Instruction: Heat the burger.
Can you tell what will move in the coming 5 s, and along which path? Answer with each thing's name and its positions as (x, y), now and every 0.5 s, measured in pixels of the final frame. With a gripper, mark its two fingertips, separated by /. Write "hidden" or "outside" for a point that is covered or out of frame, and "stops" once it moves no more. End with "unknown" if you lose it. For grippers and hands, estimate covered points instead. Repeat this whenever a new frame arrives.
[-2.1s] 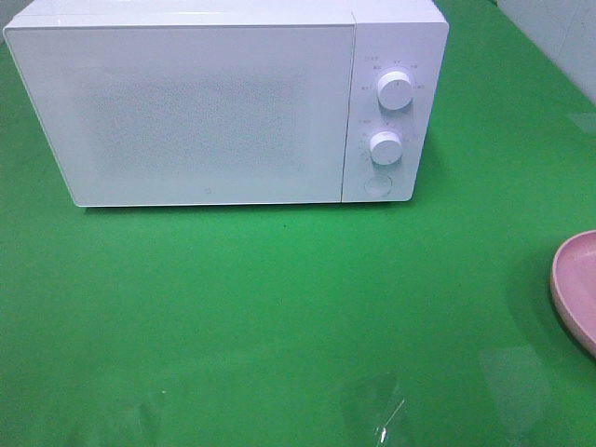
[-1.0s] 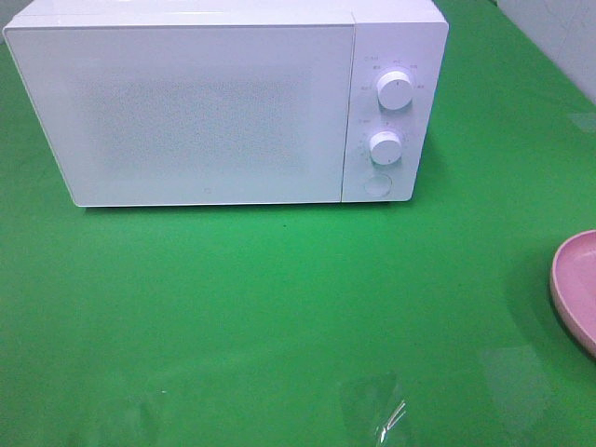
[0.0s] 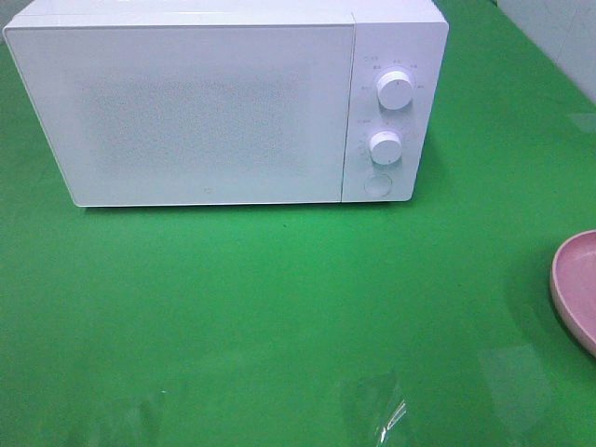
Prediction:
black robot gripper: outside outside outside outside (504, 171)/(510, 171) (450, 192)/(456, 192) (419, 200)/(424, 200) (420, 208)/(424, 211) (415, 214)/(417, 219) (395, 237)/(397, 242) (389, 211)/(391, 216)

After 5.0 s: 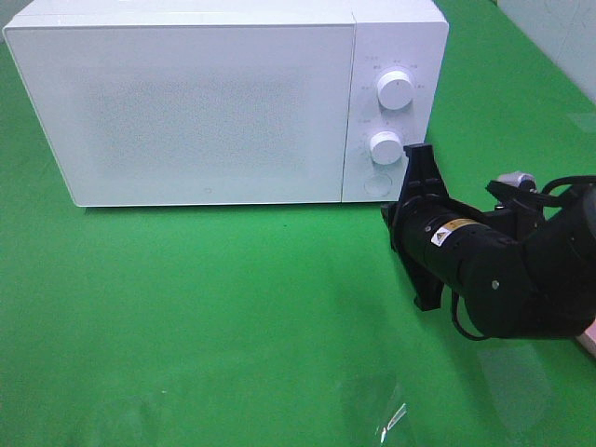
white microwave door: (194, 115) (194, 115) (194, 115) (194, 115) (192, 120) (188, 132) (184, 143) (130, 190) (108, 205) stops
black robot gripper: (389, 211)/(391, 216) (381, 192)/(383, 197) (381, 182)/(383, 186) (379, 186)/(381, 189) (375, 183)/(377, 187) (374, 183)/(376, 187) (373, 183)/(375, 186) (373, 183)/(375, 186) (377, 183)/(379, 186) (389, 174)/(391, 178) (391, 178)/(393, 182)

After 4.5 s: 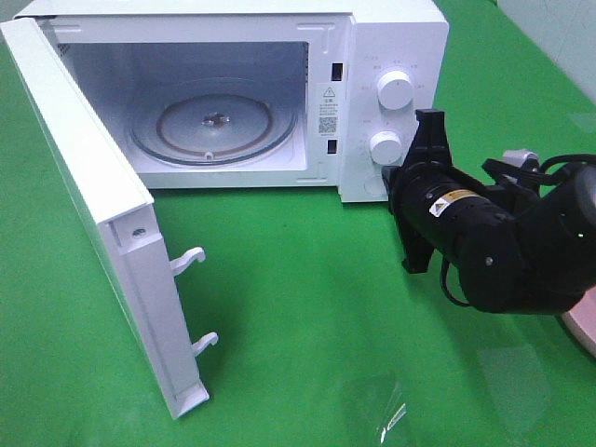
black robot gripper: (389, 174)/(391, 178) (391, 178)/(393, 182) (393, 182)/(395, 185) (395, 186)/(398, 189) (432, 244)/(437, 246) (471, 291)/(482, 287) (486, 287)/(521, 275) (555, 284)/(592, 266) (554, 301)/(590, 284) (545, 321)/(580, 303) (542, 330)/(572, 312)

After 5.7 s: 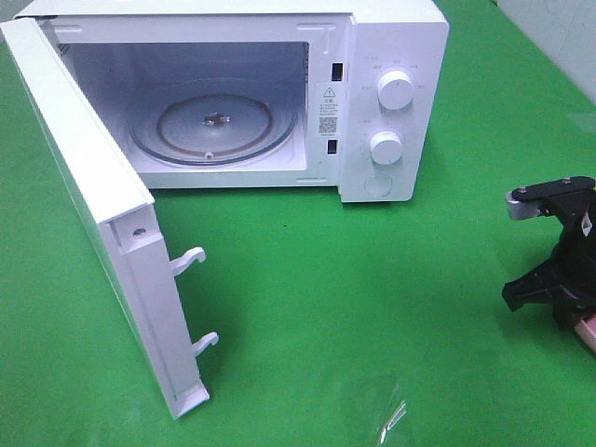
pink plate: (594, 296) (594, 287) (594, 278) hidden hidden hidden (589, 278) (554, 270) (518, 262) (468, 257) (413, 259)
burger with lettuce: hidden hidden hidden hidden hidden hidden (589, 233) (551, 224) (514, 215) (455, 207) (387, 205)
black robot gripper: (566, 325)/(577, 315) (572, 320)/(582, 310) (578, 316)/(586, 305) (582, 307)/(590, 296) (587, 312)/(592, 300) (592, 320)/(594, 307) (594, 321)/(594, 306) (584, 295)/(585, 277) (574, 269)/(576, 248) (529, 254)/(529, 233) (472, 249)/(470, 230)

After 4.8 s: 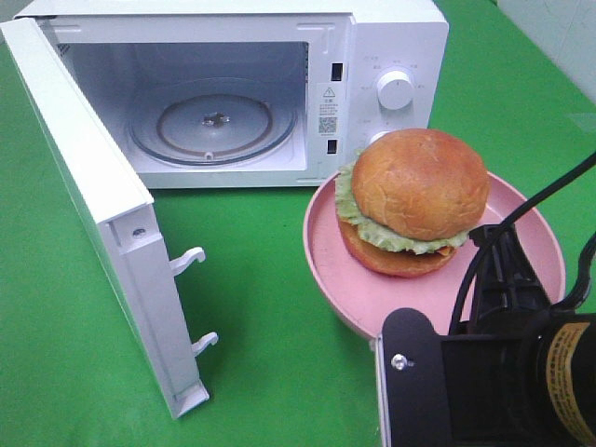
pink plate: (434, 255) (402, 240) (397, 228) (400, 229) (401, 230) (375, 238) (340, 220) (303, 204) (278, 197) (264, 185) (250, 173)
burger with lettuce: (413, 202) (375, 190) (368, 183) (371, 186) (371, 191) (343, 203) (313, 187) (277, 173) (253, 167) (240, 154) (228, 141)
black robot gripper: (491, 248)/(490, 229) (464, 227)/(461, 209) (463, 209)/(460, 192) (471, 203)/(468, 186) (475, 199)/(472, 182) (449, 205)/(445, 188) (411, 185)/(407, 169) (365, 168)/(361, 153) (333, 159)/(329, 145) (313, 146)/(310, 132) (293, 134)/(290, 120)

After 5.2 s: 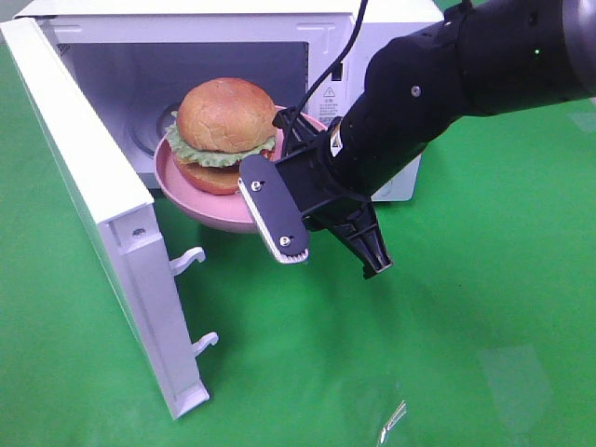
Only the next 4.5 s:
pink plate: (244, 169) (235, 164) (230, 166) (222, 158) (215, 142) (212, 132) (208, 126) (203, 119) (206, 118) (210, 125)
burger with lettuce: (223, 136) (215, 132) (211, 134) (205, 128) (201, 114) (199, 104) (195, 98) stops
black robot gripper: (285, 129)/(282, 115) (275, 125)/(272, 112) (268, 125)/(266, 112) (260, 118)/(257, 106) (251, 106)/(248, 94) (246, 97)/(243, 85) (241, 91)/(238, 80) (235, 86)/(232, 75) (233, 86)/(230, 75) (234, 95)/(230, 79)

